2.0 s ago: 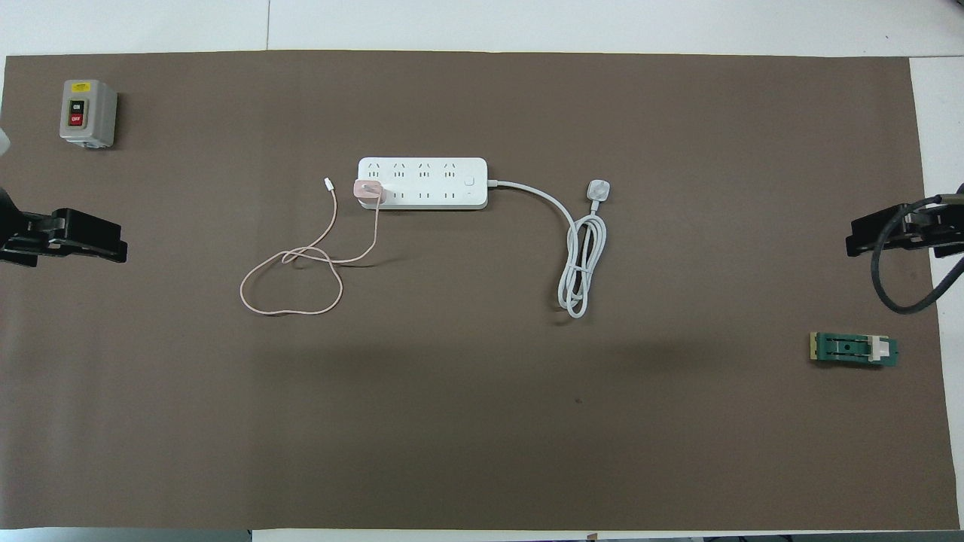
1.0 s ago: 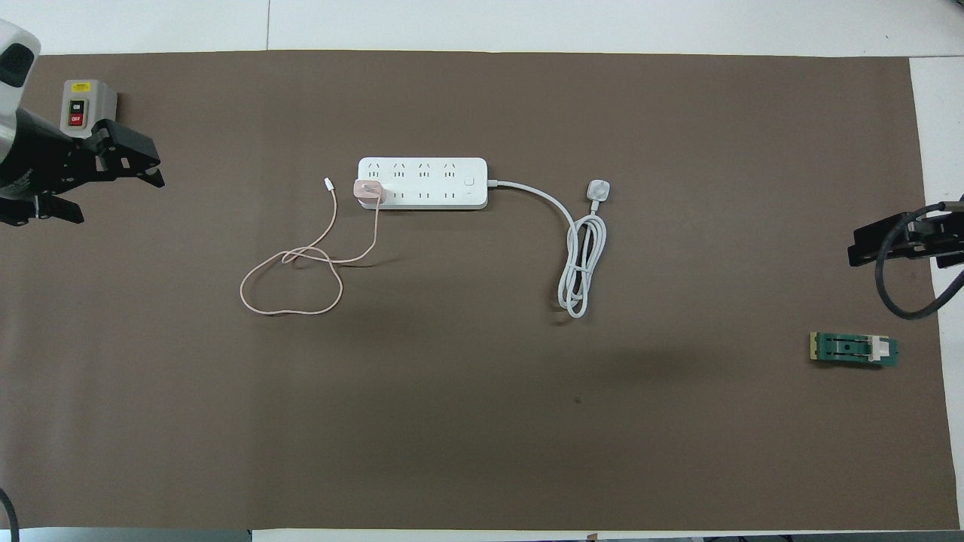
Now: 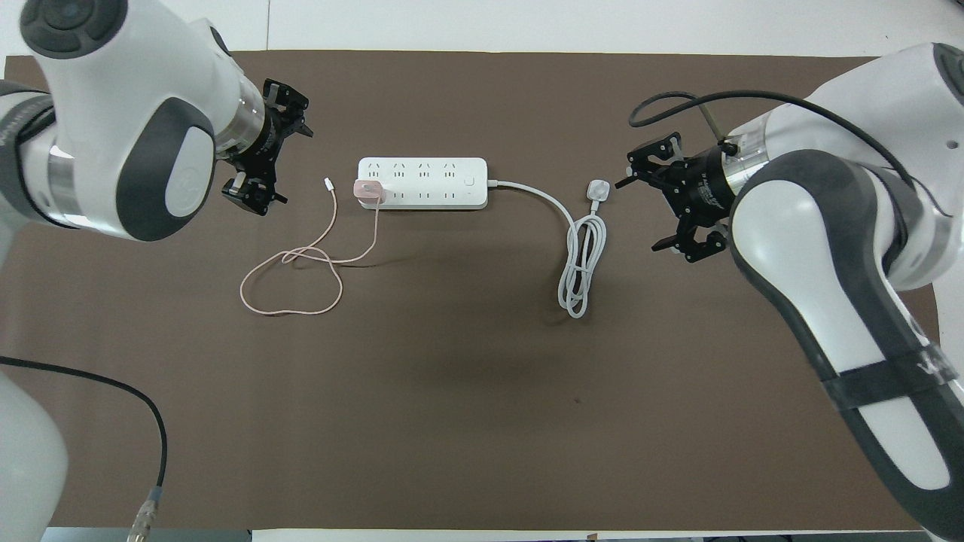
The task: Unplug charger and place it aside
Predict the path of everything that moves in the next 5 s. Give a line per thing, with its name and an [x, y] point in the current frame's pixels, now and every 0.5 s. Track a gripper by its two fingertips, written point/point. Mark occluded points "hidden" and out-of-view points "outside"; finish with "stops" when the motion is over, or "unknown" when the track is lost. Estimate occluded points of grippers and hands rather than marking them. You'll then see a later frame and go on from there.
pink charger with cable: [367, 190] [367, 190] [367, 190] [367, 190] [367, 190] [367, 190] [367, 190] [367, 190] [367, 190] [367, 189] [349, 175]
robot's left gripper: [299, 134]/[275, 195] [363, 151]/[354, 205] [357, 149]/[352, 203] [362, 151]/[361, 204] [363, 153]/[363, 205] [365, 171]/[366, 198] [366, 180]/[366, 198] [366, 180]/[366, 197] [366, 180]/[366, 197] [366, 180]/[366, 197] [348, 163]/[347, 182]
robot's right gripper: [663, 244]/[628, 188] [537, 216]/[529, 158] [480, 211]/[478, 160] [462, 204]/[460, 156] stops

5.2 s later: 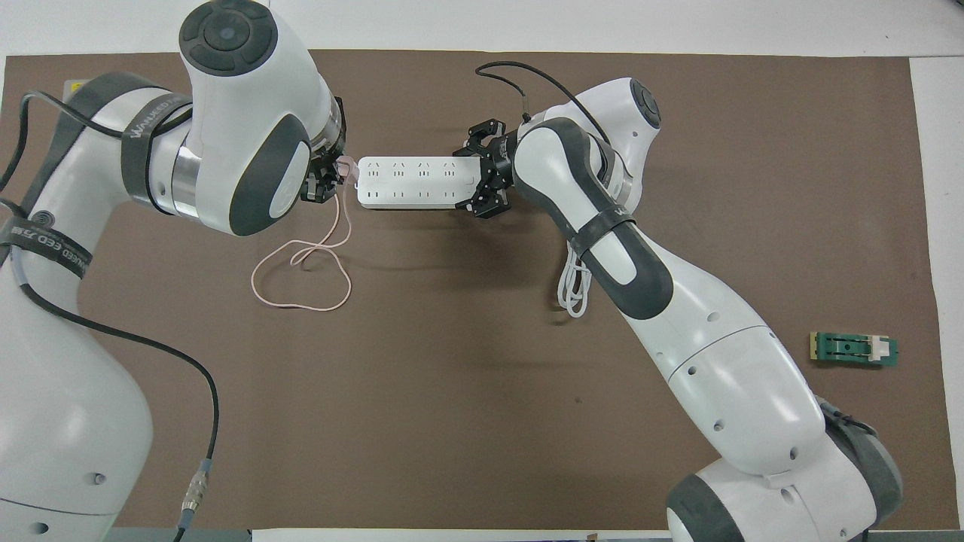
pink charger with cable: [342, 170] [340, 170] [275, 198] [210, 256] [194, 302] stops
robot's left gripper: [338, 157]/[335, 178] [339, 158]/[327, 175] [261, 182]/[242, 192] [218, 264]/[199, 268] [210, 291]/[191, 295] [185, 296]/[134, 309] [130, 258]/[69, 274] [50, 213]/outside [54, 202]/outside [104, 229]/[19, 240] [124, 248]/[41, 257]
robot's right gripper: [458, 204]/[456, 159] [458, 204]/[456, 159] [450, 202]/[447, 153] [498, 179]/[496, 124] [611, 188]/[591, 131] [731, 204]/[683, 155] [844, 193]/[774, 175] [938, 174]/[860, 179] outside/[927, 228] outside/[894, 253] outside/[893, 258]

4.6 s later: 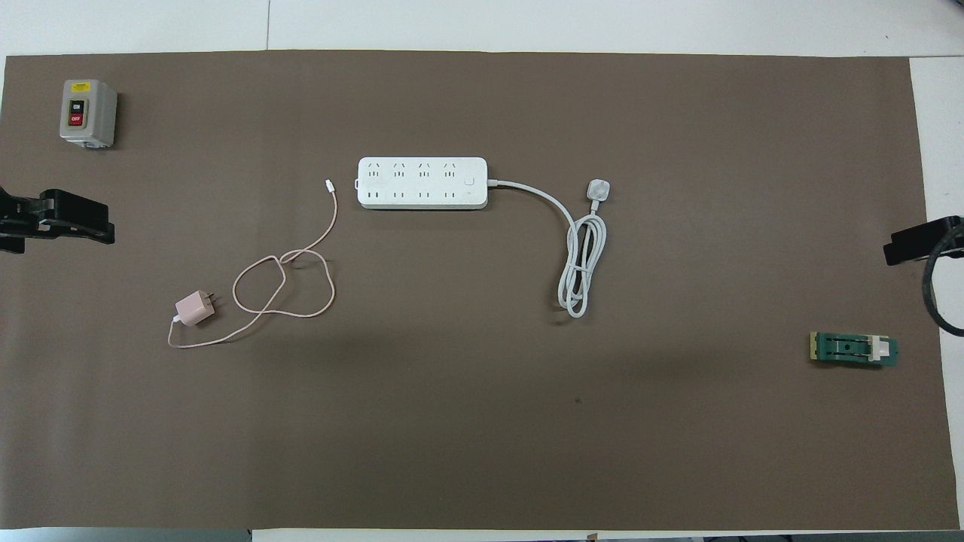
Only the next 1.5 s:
robot's left gripper: [104, 233]/[19, 243] [124, 249]/[41, 258] [140, 252]/[57, 258] [137, 253]/[53, 259]

